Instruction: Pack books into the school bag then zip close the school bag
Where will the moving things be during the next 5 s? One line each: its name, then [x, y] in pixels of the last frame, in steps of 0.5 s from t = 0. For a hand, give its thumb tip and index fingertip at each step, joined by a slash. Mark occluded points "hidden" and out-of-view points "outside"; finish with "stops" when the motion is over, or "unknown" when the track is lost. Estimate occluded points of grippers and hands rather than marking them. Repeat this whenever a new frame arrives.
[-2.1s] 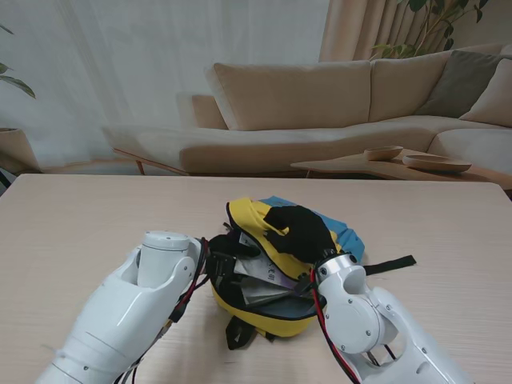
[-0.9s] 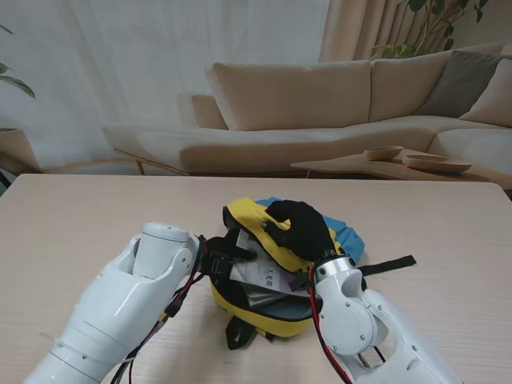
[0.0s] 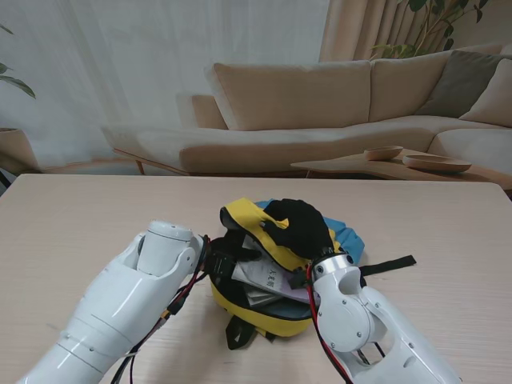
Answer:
left hand: [258, 254]/[253, 238] [255, 249]/[251, 235] [242, 256]/[245, 238] [247, 256]/[248, 238] [243, 252]/[245, 236] [223, 245]/[224, 234] [190, 243]/[186, 226] [179, 242]/[174, 221] [183, 248]/[181, 224] [190, 253]/[191, 228] [198, 260]/[201, 231]
right hand: [262, 224]/[265, 210] [263, 224]/[266, 210] [263, 224]/[266, 210] [263, 224]/[266, 210] [263, 224]/[266, 210] [265, 223]/[266, 210] [254, 251]/[253, 239] [248, 281]/[245, 271] [245, 308]/[238, 293] [261, 302]/[253, 279] [280, 294]/[270, 262]

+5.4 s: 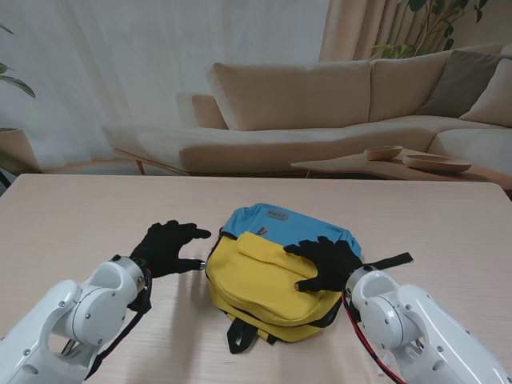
yellow and blue school bag: [281, 270] [277, 271] [268, 270] stops
left hand: [204, 265]/[210, 234] [200, 266]/[206, 235] [189, 267]/[196, 239] [175, 266]/[183, 247] [184, 255]/[192, 237] [189, 254]/[198, 239] [189, 256]/[198, 243] [186, 255]/[192, 249] [183, 254]/[188, 250] [182, 258]/[186, 253] [180, 265]/[183, 259]
right hand: [296, 286]/[285, 248] [297, 292]/[277, 248] [294, 286]/[267, 241] [294, 282]/[270, 239] [289, 275]/[268, 237] [278, 278]/[256, 241] [277, 280]/[254, 243] [276, 279]/[254, 243] [272, 276]/[253, 248] [260, 274]/[249, 257] [252, 274]/[242, 258]

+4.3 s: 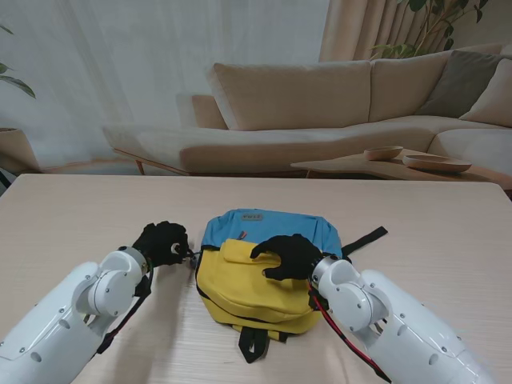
left hand: [183, 256]/[187, 252] [181, 261]/[184, 255] [179, 272]/[181, 265] [178, 285]/[179, 278] [181, 305]/[182, 296] [195, 327]/[196, 317] [220, 347]/[221, 337] [233, 349]/[234, 340] [219, 339]/[221, 330] [206, 330]/[208, 321] [199, 324]/[202, 315]
right hand: [264, 273]/[252, 256] [253, 276]/[242, 259] [251, 271]/[242, 257] [249, 266]/[242, 255] [248, 263]/[241, 253] [247, 261]/[240, 253] [246, 260]/[239, 252] [244, 263]/[238, 254] [239, 280]/[230, 268] [233, 297]/[223, 282] [223, 312]/[214, 296]

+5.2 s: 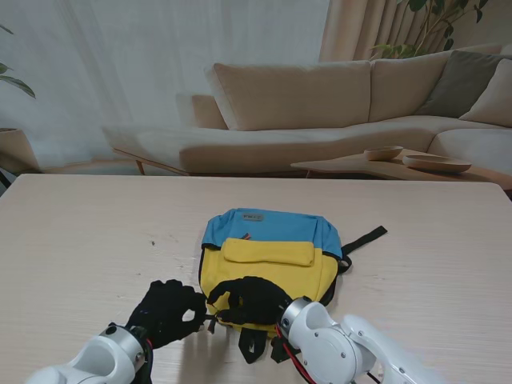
left hand: [200, 325]/[202, 315] [202, 323]/[205, 313] [202, 319]/[211, 301] [201, 312]/[220, 281] [203, 305]/[218, 284] [206, 297]/[215, 288] [205, 294]/[212, 288] [203, 292]/[210, 287] [201, 290]/[207, 286] [223, 300]/[237, 289] [226, 300]/[240, 289]
right hand: [218, 316]/[210, 302] [213, 321]/[208, 311] [215, 327]/[212, 319] [221, 334]/[218, 327] [225, 334]/[223, 326] [230, 333]/[227, 325] [254, 328]/[251, 320] [284, 322]/[282, 313] [314, 315]/[312, 306] [313, 315]/[312, 306] [330, 306]/[330, 298]

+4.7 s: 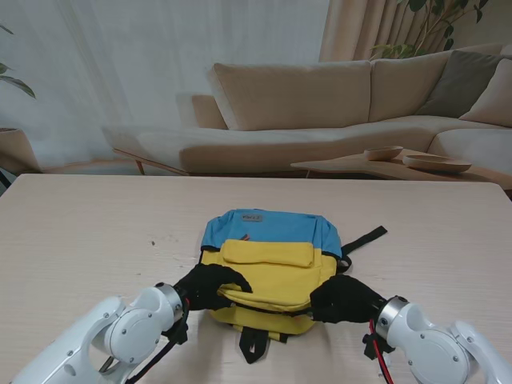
yellow and blue school bag: [269, 270] [265, 270] [260, 270] [255, 270] [252, 272] stops
left hand: [232, 303]/[250, 290] [222, 298]/[233, 288] [216, 301]/[227, 290] [213, 304]/[223, 295] [211, 307]/[222, 298] [211, 303]/[222, 287] [211, 284]/[219, 253] [207, 243]/[210, 208] [212, 242]/[214, 208] [218, 240]/[218, 207] [221, 239]/[221, 207]
right hand: [313, 315]/[312, 306] [342, 299]/[342, 292] [339, 259]/[336, 252] [334, 240]/[331, 235] [328, 230]/[326, 226] [323, 226]/[321, 218] [313, 220]/[310, 202] [279, 232]/[275, 199] [274, 239]/[272, 203] [270, 246]/[268, 207] [268, 250]/[266, 209]

